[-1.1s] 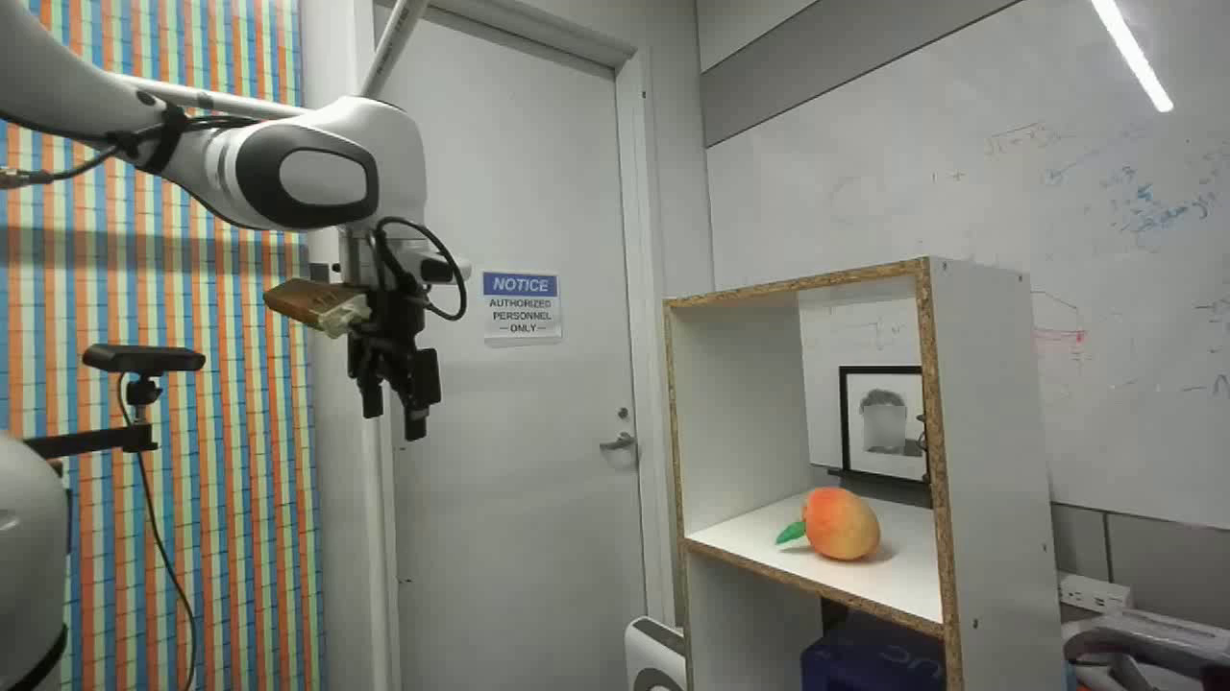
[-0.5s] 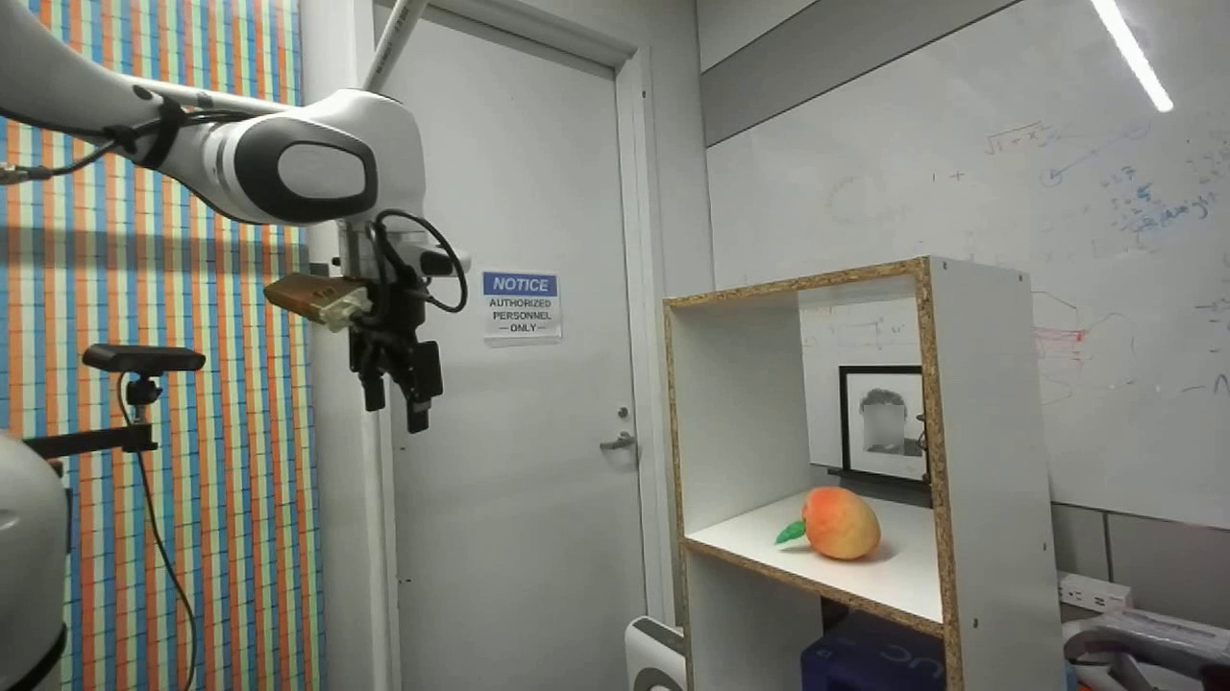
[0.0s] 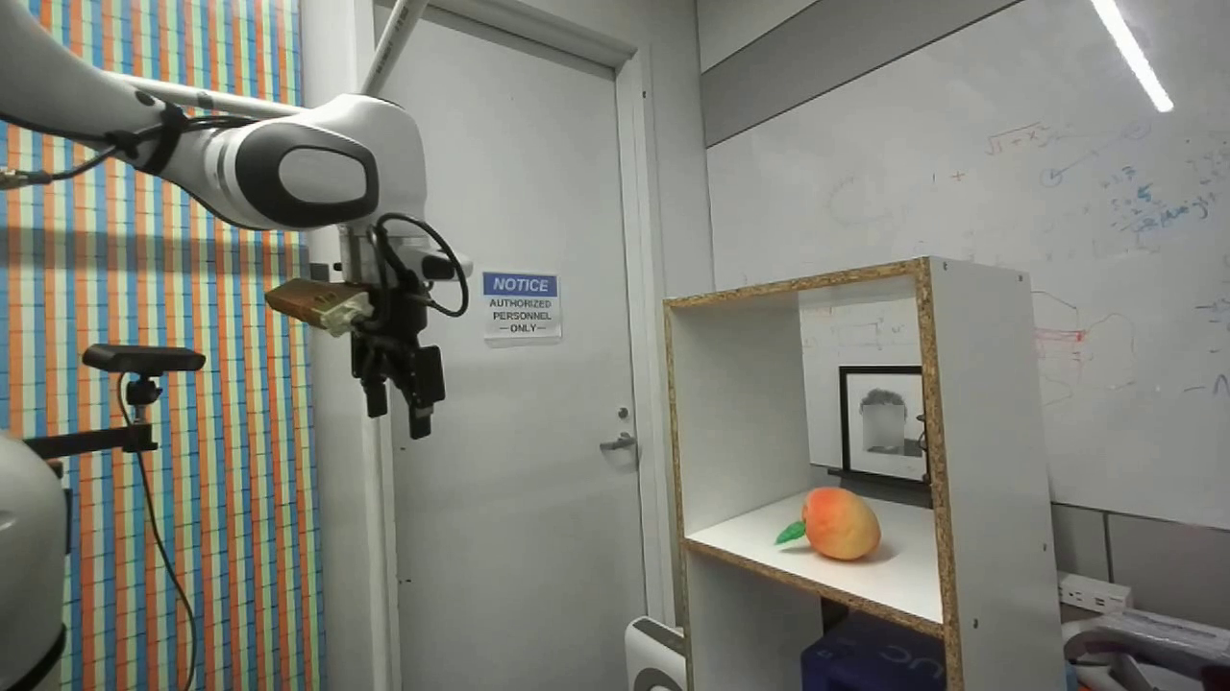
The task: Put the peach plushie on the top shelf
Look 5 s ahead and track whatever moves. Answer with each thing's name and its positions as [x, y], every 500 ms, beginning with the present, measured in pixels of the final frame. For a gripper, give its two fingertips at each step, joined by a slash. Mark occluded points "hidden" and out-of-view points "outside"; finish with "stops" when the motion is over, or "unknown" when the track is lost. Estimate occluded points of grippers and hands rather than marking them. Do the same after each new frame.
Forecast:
peach plushie: [838, 524] [838, 524] [838, 524] [838, 524] [838, 524] [838, 524] [825, 521] [775, 530] [722, 477] [689, 301] [713, 204]
gripper: [424, 436]/[383, 417] [542, 460]/[500, 445] [700, 498]/[647, 469] [784, 527]/[723, 500] [826, 508]/[768, 485] [851, 513]/[793, 490] [856, 528]/[807, 507] [809, 535]/[763, 511] [743, 519]/[697, 491] [713, 306]/[665, 304] [733, 153]/[686, 167]

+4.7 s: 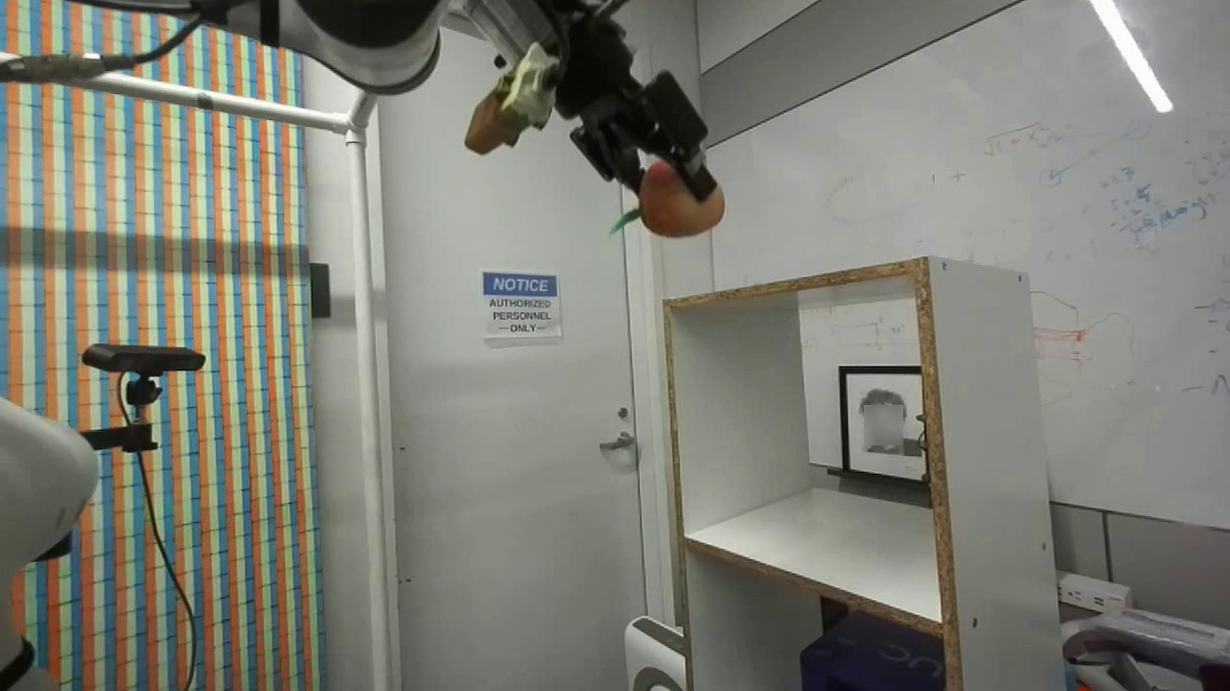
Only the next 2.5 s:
peach plushie: [676, 198] [746, 209] [788, 239] [793, 252] stops
gripper: [709, 194]/[662, 205] [774, 182]/[725, 191] [826, 239]/[777, 238] [823, 236]/[767, 234] [738, 227]/[688, 222] [594, 280]/[556, 264]

